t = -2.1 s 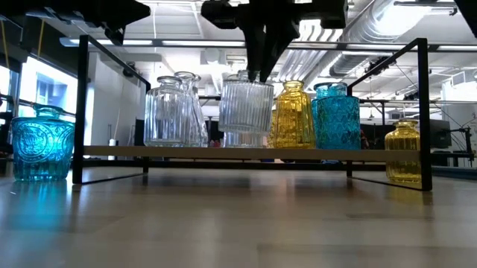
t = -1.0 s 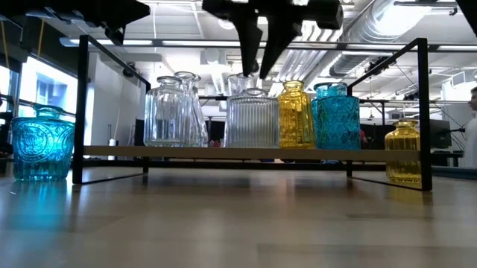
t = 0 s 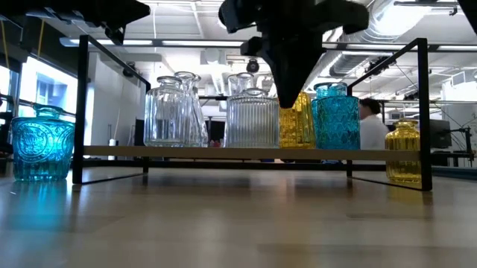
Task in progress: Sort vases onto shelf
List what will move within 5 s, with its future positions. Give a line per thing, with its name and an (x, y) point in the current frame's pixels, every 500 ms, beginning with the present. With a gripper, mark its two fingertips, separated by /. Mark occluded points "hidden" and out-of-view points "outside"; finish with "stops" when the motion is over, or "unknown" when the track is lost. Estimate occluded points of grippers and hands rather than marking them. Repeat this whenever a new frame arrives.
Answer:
clear ribbed round vase: (252, 119) (251, 119) (247, 119) (247, 119) (247, 119) (247, 119) (247, 119) (247, 119) (246, 119) (244, 119) (242, 119)
robot's right gripper: (288, 107)/(288, 107) (292, 115)/(292, 115) (281, 118)/(281, 118) (244, 90)/(244, 90) (236, 90)/(236, 90) (230, 101)/(230, 101) (283, 102)/(283, 102) (323, 20)/(323, 20) (406, 46)/(406, 46) (404, 101)/(417, 104) (396, 120)/(414, 124)

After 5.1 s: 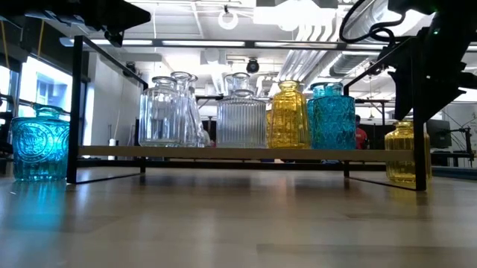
clear ribbed round vase: (241, 119) (238, 119) (233, 119) stops
yellow ribbed vase: (407, 151) (408, 152) (410, 152) (411, 127) (400, 89) (344, 59) (298, 39) (294, 61) (291, 82) (288, 101) (287, 110)
robot's right gripper: (396, 120)/(415, 124) (393, 119)/(410, 123) (396, 130)/(413, 131) (403, 130)/(411, 130) (398, 63)/(406, 63) (348, 8)/(354, 10) (291, 10)/(294, 18) (278, 71)/(285, 73) (280, 72)/(289, 74) (279, 73)/(289, 74) (277, 82)/(288, 83)

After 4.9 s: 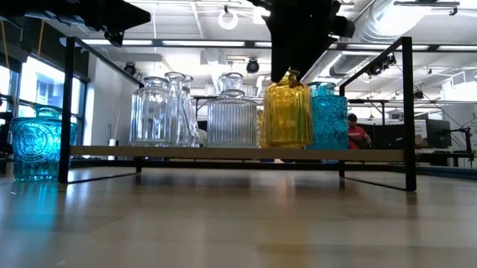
blue vase with medallion: (43, 143) (43, 143) (43, 143) (43, 143) (43, 143) (43, 143) (43, 143) (43, 143) (44, 143) (42, 143) (32, 120)
robot's left gripper: (151, 16)/(151, 16) (151, 16)/(151, 16) (151, 16)/(151, 16) (151, 16)/(151, 16) (151, 16)/(151, 16) (143, 8)/(143, 8) (87, 17)/(87, 17) (35, 66)/(28, 61) (36, 99)/(17, 95) (48, 109)/(34, 108) (38, 117)/(31, 117)
robot's right gripper: (278, 82)/(289, 83) (272, 80)/(290, 82) (291, 45)/(297, 51) (302, 100)/(303, 101) (303, 101)/(303, 101) (295, 38)/(296, 39) outside outside outside stops

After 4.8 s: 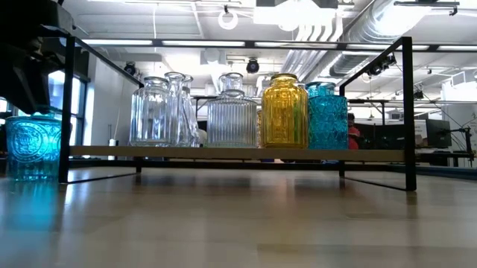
blue vase with medallion: (38, 144) (23, 83) (9, 23) (107, 54) (234, 107) (261, 125) (263, 134) (265, 141) (265, 141) (268, 133) (282, 92)
robot's left gripper: (47, 117)/(34, 117) (13, 94)/(11, 93) outside (138, 12)/(137, 11) (254, 64)/(253, 64) (262, 92)/(261, 93) (272, 47)/(267, 46) outside outside outside outside
robot's right gripper: outside outside outside outside outside outside outside outside outside/(282, 31) (256, 63)/(261, 89) (251, 94)/(254, 106)

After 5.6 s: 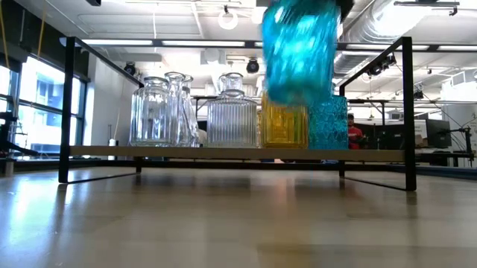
blue vase with medallion: (300, 42) (313, 65) (326, 88) (339, 110) stops
robot's left gripper: outside outside outside outside outside outside outside outside outside (153, 7)/(153, 7) (149, 22)/(149, 22)
robot's right gripper: (286, 9)/(283, 25) (322, 18)/(320, 26) (327, 74)/(326, 78) (328, 79)/(328, 84) (326, 75)/(327, 81) (340, 54)/(338, 58) (345, 94)/(344, 94) (341, 63)/(341, 64) (322, 29)/(322, 29) (327, 34)/(327, 34) (338, 48)/(338, 48)

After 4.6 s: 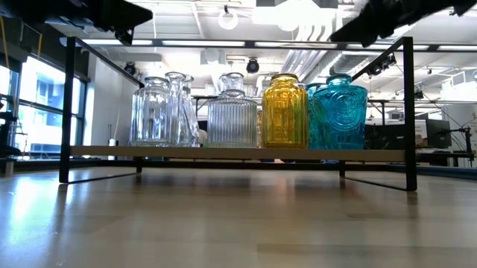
robot's left gripper: (152, 13)/(152, 13) (148, 30)/(148, 30) (136, 43)/(136, 43) (124, 53)/(124, 53) (125, 65)/(125, 65) stops
robot's right gripper: (330, 38)/(330, 38) (340, 48)/(340, 48) (343, 47)/(343, 47) (349, 63)/(349, 63) (362, 73)/(362, 73) (361, 79)/(361, 79) stops

